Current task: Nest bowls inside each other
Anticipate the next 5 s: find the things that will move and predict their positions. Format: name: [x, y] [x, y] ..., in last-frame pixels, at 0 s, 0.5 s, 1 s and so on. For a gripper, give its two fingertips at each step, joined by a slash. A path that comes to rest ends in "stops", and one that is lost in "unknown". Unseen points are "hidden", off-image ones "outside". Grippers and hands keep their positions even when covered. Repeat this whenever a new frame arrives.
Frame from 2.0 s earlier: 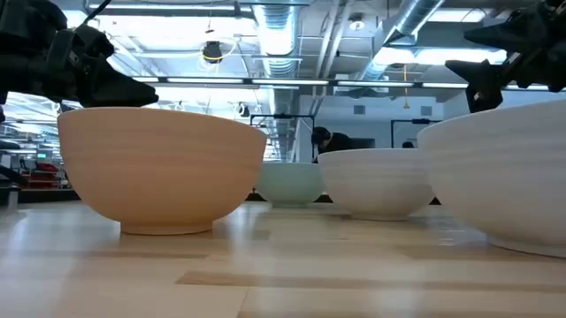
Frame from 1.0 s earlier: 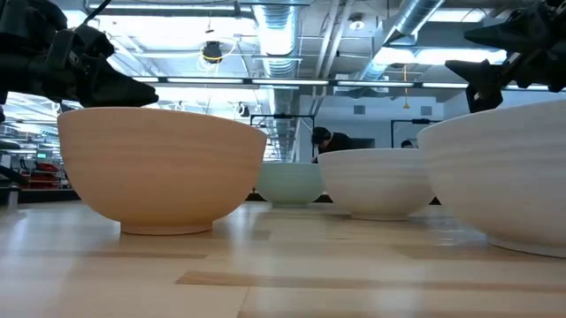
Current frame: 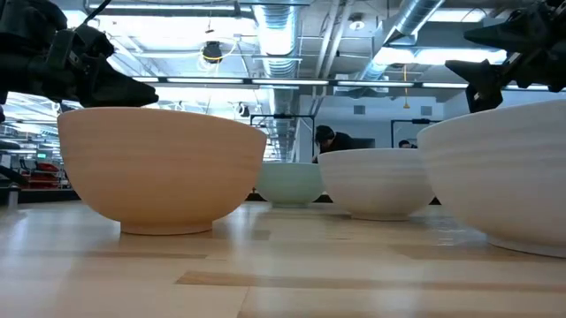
orange bowl: [162, 170] [162, 170] [162, 170] [162, 170] [162, 170] [162, 170] [162, 170] [203, 160] [269, 159] [318, 158] [355, 160]
white bowl: [548, 177] [548, 177] [548, 177] [548, 177] [548, 177] [548, 177] [548, 177] [548, 177] [548, 177] [555, 177] [564, 178]
robot's left gripper: [157, 99]/[153, 95] [159, 109]/[160, 101] [160, 110]/[162, 99] [160, 94]/[161, 82] [161, 77]/[160, 67] [162, 107]/[162, 105] [159, 95]/[159, 95] [133, 135]/[131, 133] [187, 108]/[186, 94] [202, 148]/[201, 134] [257, 140]/[265, 127]
robot's right gripper: [470, 38]/[450, 67] [470, 38]/[450, 67] [470, 9]/[450, 41] outside/[460, 12] [446, 23]/[437, 53] [422, 95]/[433, 100] [432, 96]/[445, 100] [426, 103]/[444, 107] [423, 109]/[448, 113] [424, 116]/[450, 117] [425, 120]/[447, 119]

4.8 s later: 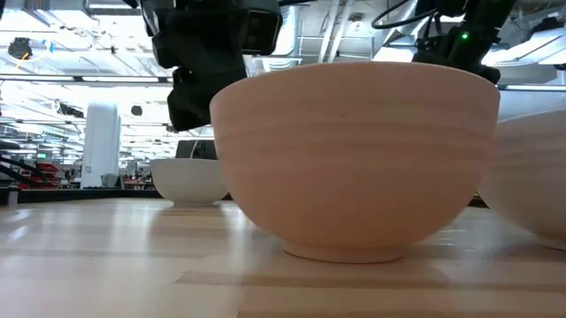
orange bowl: [355, 160] [355, 160] [370, 159] [344, 125] [318, 91] [291, 90] [323, 95] [354, 104] [356, 122] [358, 140] [366, 143]
white bowl: hidden hidden hidden hidden hidden [381, 183] [381, 183] [381, 183] [373, 183] [364, 182] [363, 182]
robot's left gripper: [244, 136]/[247, 120] [262, 137]/[272, 123] [254, 163]/[264, 147] [285, 172]/[294, 161] [262, 186]/[263, 186] [272, 129]/[272, 129] [309, 119]/[309, 119] [337, 126]/[337, 126] [353, 132]/[353, 132] [348, 157]/[348, 156] [348, 154]/[348, 154]
robot's right gripper: [426, 120]/[452, 120] [421, 118]/[443, 117] [420, 118]/[443, 117] [422, 119]/[445, 118] [421, 119]/[443, 117] [418, 128]/[441, 124] [412, 124]/[436, 121] [414, 124]/[439, 123] stops

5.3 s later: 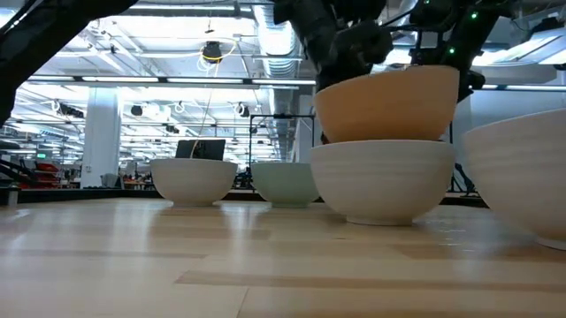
orange bowl: [386, 110] [373, 129] [370, 161] [372, 154] [379, 143] [384, 169] [385, 172] [385, 172] [385, 172] [385, 172] [379, 172]
white bowl: [382, 181] [368, 181] [368, 181] [369, 181] [375, 180] [385, 180] [385, 181] [385, 181] [385, 181] [385, 181] [379, 181]
robot's left gripper: [370, 130]/[370, 130] [358, 142]/[358, 142] [357, 150]/[358, 148] [355, 151]/[358, 147] [353, 161]/[353, 160] [365, 148]/[369, 144] [355, 97]/[365, 88] [327, 43]/[335, 36] [316, 45]/[325, 39] [311, 55]/[319, 51] [314, 72]/[322, 68]
robot's right gripper: [418, 123]/[442, 121] [418, 123]/[442, 121] [418, 123]/[442, 121] [419, 124]/[443, 121] [418, 124]/[441, 123] [417, 124]/[440, 123] [424, 132]/[444, 131] [456, 145]/[469, 160] [448, 158]/[459, 172] [446, 137]/[453, 158] [447, 163]/[451, 173]

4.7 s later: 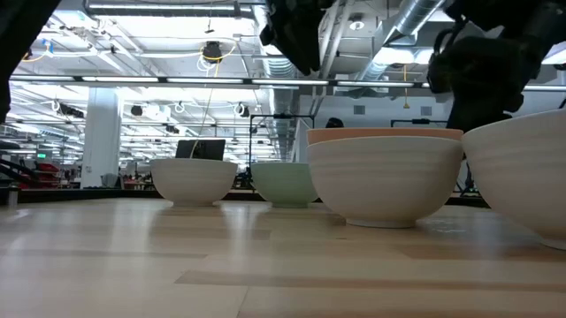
orange bowl: [385, 172] [375, 171] [361, 169] [350, 168] [350, 168] [350, 168] [350, 168] [350, 168] [350, 168] [344, 166] [333, 162]
white bowl: [385, 181] [375, 181] [362, 180] [350, 179] [350, 179] [350, 179] [350, 179] [350, 179] [350, 179] [343, 179] [332, 179]
white bowl: [564, 178] [564, 178] [564, 178] [564, 178] [564, 178] [564, 178] [563, 178] [558, 178] [552, 179] [497, 152] [408, 106]
robot's left gripper: [310, 73]/[317, 69] [311, 73]/[319, 69] [302, 71]/[309, 68] [302, 66]/[312, 57] [288, 75]/[297, 68] [283, 76]/[291, 70] [274, 80]/[281, 76] [271, 81]/[278, 77] [270, 82]/[276, 78] [262, 83]/[267, 81] [231, 87]/[237, 82]
robot's right gripper: [449, 152]/[456, 169] [432, 153]/[435, 162] [411, 161]/[417, 179] [429, 165]/[435, 180] [509, 143]/[504, 157] [561, 130]/[552, 152] outside outside [562, 198]/[561, 199] [499, 143]/[499, 143] [414, 97]/[414, 98]

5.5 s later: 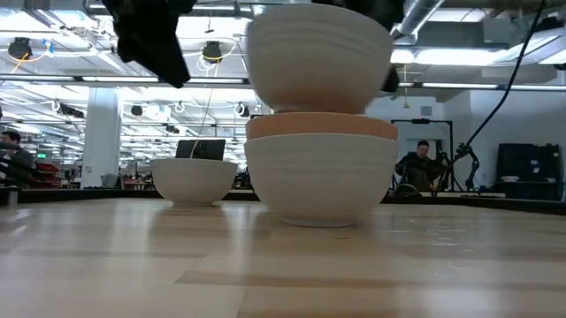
white bowl: [319, 61] [313, 73] [314, 138] [314, 135] [314, 132] stops
green bowl: hidden hidden hidden hidden hidden hidden hidden hidden hidden [288, 87] [294, 64]
robot's left gripper: [180, 88]/[185, 82] [173, 94]/[176, 90] [173, 90]/[175, 86] [173, 90]/[175, 86] [178, 88]/[180, 83] [181, 94]/[185, 90] [181, 94]/[184, 91] [181, 96]/[185, 93] [180, 96]/[184, 93] [176, 98]/[179, 96] [167, 102]/[169, 102]
robot's right gripper: [336, 104]/[338, 106] [332, 118]/[333, 120] [330, 118]/[338, 127] [329, 137]/[343, 141] [325, 146]/[342, 151] [318, 167]/[336, 173] [317, 170]/[333, 175] [315, 184]/[329, 188] [319, 183]/[320, 183] [321, 137]/[322, 137] [326, 93]/[328, 95]

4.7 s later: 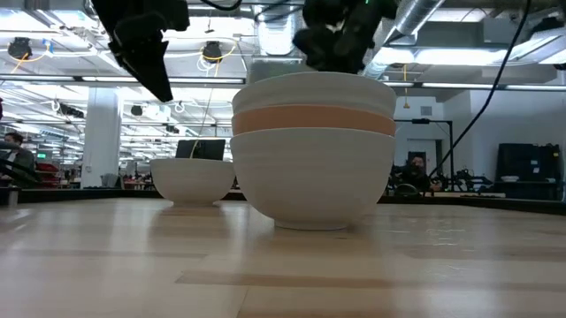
green bowl: [288, 87] [298, 48] [317, 31] [319, 77] [317, 108] [317, 113] stops
white bowl: [194, 182] [194, 182] [194, 182] [194, 182] [194, 182] [194, 182] [194, 182] [194, 182] [194, 182] [188, 180] [198, 151]
robot's left gripper: [167, 102]/[170, 101] [161, 104]/[162, 105] [160, 104]/[161, 105] [163, 103]/[164, 103] [165, 96]/[169, 95] [164, 89]/[164, 88] [162, 144]/[151, 143] [161, 155]/[144, 154] [174, 175]/[161, 177] [169, 175]/[169, 175] [201, 100]/[201, 100]
robot's right gripper: [321, 115]/[322, 116] [331, 87]/[332, 88] [355, 73]/[357, 75] [363, 93]/[368, 97] [312, 92]/[333, 108] [291, 88]/[310, 103] [328, 99]/[345, 105] [327, 99]/[346, 105] [334, 104]/[353, 108] [346, 95]/[365, 99] [384, 131]/[401, 130]

